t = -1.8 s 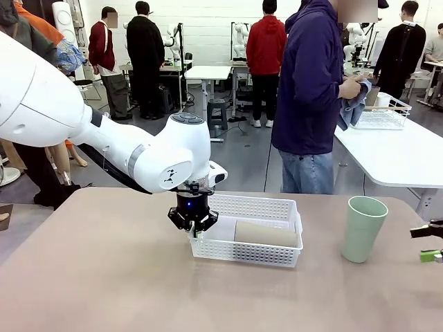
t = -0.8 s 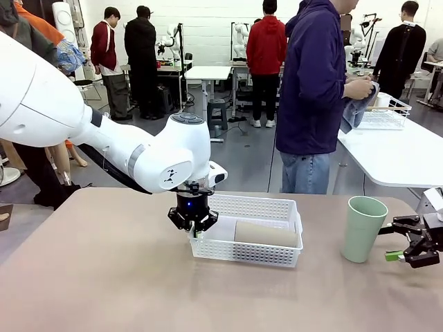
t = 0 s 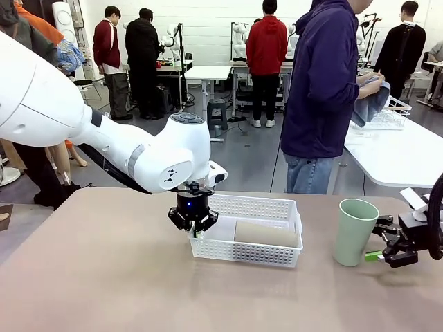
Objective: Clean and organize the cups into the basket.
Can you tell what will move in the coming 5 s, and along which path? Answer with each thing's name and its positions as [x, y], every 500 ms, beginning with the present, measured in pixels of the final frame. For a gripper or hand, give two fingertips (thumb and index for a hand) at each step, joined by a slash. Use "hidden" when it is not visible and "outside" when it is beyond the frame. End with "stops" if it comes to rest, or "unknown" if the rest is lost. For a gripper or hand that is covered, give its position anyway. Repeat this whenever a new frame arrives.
green cup: [355, 232] [353, 232] [352, 233] [358, 210] [365, 188] [373, 152] [373, 153] [360, 150] [322, 163] [285, 176] [267, 188]
blue cloth: [370, 104] [372, 103] [383, 100] [383, 96] [384, 93] [379, 90] [379, 92] [378, 93] [380, 98] [381, 104] [381, 107]
hand on the left: [372, 74]/[383, 77] [361, 84]/[368, 82] [368, 78]/[374, 76] [366, 77]/[372, 75] [363, 76]/[370, 74] [361, 77]/[367, 75] [361, 77]/[367, 74] [370, 68]/[383, 70] outside outside outside
robot's right gripper: [354, 234]/[365, 257] [343, 234]/[354, 257] [335, 241]/[343, 257] [335, 240]/[342, 254] [345, 217]/[350, 230] [358, 167]/[362, 177] [358, 167]/[362, 177] [350, 164]/[352, 176] [300, 178]/[297, 192] [281, 189]/[280, 202] [276, 197]/[279, 210]

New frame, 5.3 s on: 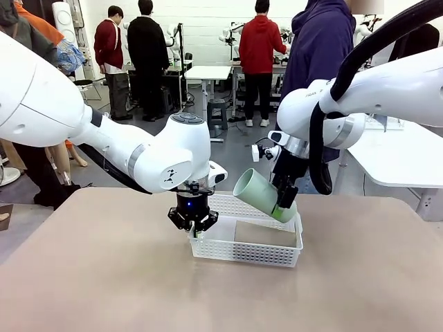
green cup: [264, 195] [264, 201] [264, 207] [261, 214] [258, 218] stops
blue cloth: [377, 107] [375, 107] hidden hidden hidden hidden hidden [377, 105] [377, 110] [378, 115] [376, 119]
hand on the right: outside outside outside [369, 82]/[375, 85] [367, 81]/[374, 84] outside [376, 80]/[382, 85] [384, 77]/[390, 87] [379, 119]/[379, 131] [373, 160]/[368, 175] [368, 186]/[359, 202]
hand on the left: outside outside outside outside outside outside outside [364, 80]/[372, 80] [369, 84]/[376, 87] [374, 87]/[381, 94] [377, 89]/[383, 98]
robot's right gripper: [272, 203]/[275, 216] [271, 210]/[274, 222] [272, 217]/[275, 230] [270, 217]/[274, 232] [269, 216]/[273, 231] [273, 202]/[278, 217] [334, 171]/[341, 194] [420, 185]/[430, 211] [431, 192]/outside [410, 195]/[422, 218] [417, 195]/[429, 218]

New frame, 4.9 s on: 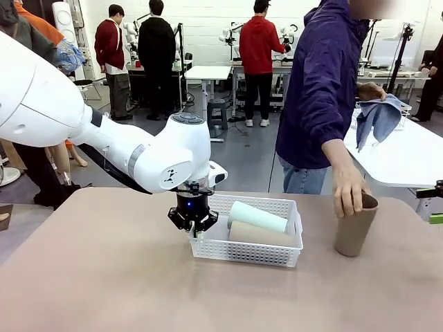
brown cup: [355, 225] [356, 226] [357, 227] [358, 228] [358, 228] [358, 228] [358, 228] [355, 228] [352, 228] [354, 220] [364, 183]
blue cloth: [378, 120] [371, 116] [363, 111] [356, 107] [363, 111] [370, 114] [371, 118] [371, 115] [375, 111] [379, 107] [394, 120]
hand on the right: [368, 194]/[359, 210] [366, 157]/[361, 170] [364, 119]/[363, 129] [361, 82]/[365, 89] [374, 81]/[379, 87] [388, 80]/[392, 86] [395, 73]/[399, 79] [402, 64]/[407, 70] [409, 64]/[415, 69] [420, 63]/[423, 69] [433, 88]/[436, 93]
hand on the left: [378, 90]/[384, 99] [371, 86]/[378, 94] [364, 82]/[372, 89] [357, 78]/[366, 84] [363, 79]/[372, 82] [368, 79]/[377, 80] outside [377, 72]/[386, 70] [377, 73]/[385, 73] [376, 70]/[385, 68] [394, 81]/[403, 81]
robot's right gripper: [417, 195]/[429, 218] [416, 195]/[428, 218] [416, 195]/[428, 218] [403, 216]/[416, 242] [384, 230]/[397, 255] [373, 228]/[381, 250] [360, 229]/[369, 250] [345, 230]/[355, 251] [337, 238]/[340, 243] [337, 238]/[340, 243] [348, 187]/[358, 203]

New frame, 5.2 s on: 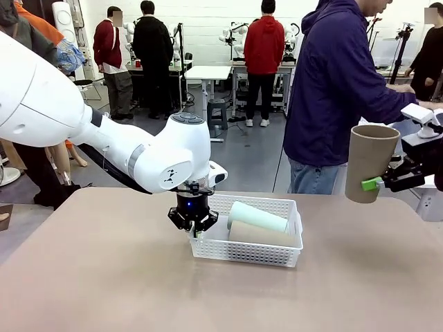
brown cup: [370, 163] [348, 160] [327, 157] [306, 160] [289, 187] [280, 196] [272, 205] [269, 209] [269, 213] stops
blue cloth: [404, 129] [405, 136] [406, 143] [406, 148] [404, 145] [405, 152] stops
hand on the right: [440, 104]/[442, 109] outside outside outside [402, 129]/[405, 141] [420, 139]/[427, 143] [413, 149]/[422, 154] [362, 166]/[361, 174] [343, 169]/[338, 177] [342, 168]/[337, 176] [344, 173]/[338, 181]
hand on the left: [406, 89]/[415, 92] outside outside outside [390, 116]/[397, 114] outside [381, 142]/[388, 146] outside outside outside outside
robot's right gripper: [351, 172]/[361, 186] [351, 171]/[360, 185] [348, 170]/[356, 184] [307, 169]/[310, 183] [295, 193]/[299, 206] [288, 204]/[293, 216] [278, 211]/[282, 222] [274, 216]/[279, 226] [275, 217]/[280, 228] [275, 213]/[280, 225] [292, 171]/[297, 183]

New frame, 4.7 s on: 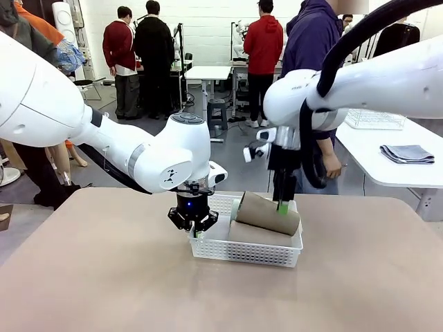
hand on the right: [341, 169]/[336, 177] [346, 176]/[340, 184] [351, 182]/[345, 192] stops
robot's right gripper: [276, 205]/[281, 217] [316, 154]/[323, 168] [380, 183]/[400, 204] [408, 186]/[419, 205] [403, 185]/[415, 205] [403, 185]/[415, 205] [403, 185]/[415, 205] [423, 199]/[437, 209] outside outside outside

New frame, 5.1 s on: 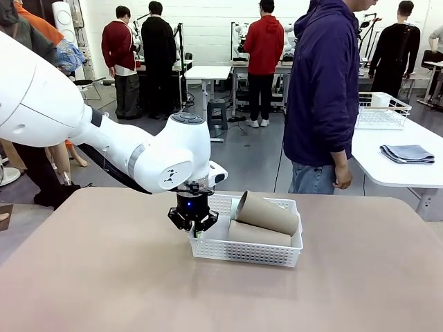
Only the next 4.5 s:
green cup: [259, 216] [248, 215] [237, 214] [201, 211] [159, 208] [147, 207] [148, 207] [133, 206] [117, 206] [117, 206]
brown cup: [267, 214] [256, 214] [244, 213] [206, 211] [161, 208] [149, 207] [150, 207] [134, 206] [118, 205] [118, 205]
beige cup: [260, 238] [248, 237] [235, 237] [195, 235] [148, 232] [136, 231] [137, 231] [121, 230] [106, 230] [106, 230]
white plastic basket: [246, 230] [235, 229] [223, 228] [185, 226] [140, 223] [127, 222] [129, 222] [113, 221] [97, 222] [97, 223]
robot's left gripper: [196, 238]/[194, 238] [196, 238]/[194, 238] [184, 237]/[182, 236] [127, 227]/[126, 226] [88, 229]/[86, 228] [75, 228]/[73, 228] [76, 228]/[74, 228] [57, 228]/[55, 228] [55, 233]/[33, 231] [60, 228]/[29, 225]

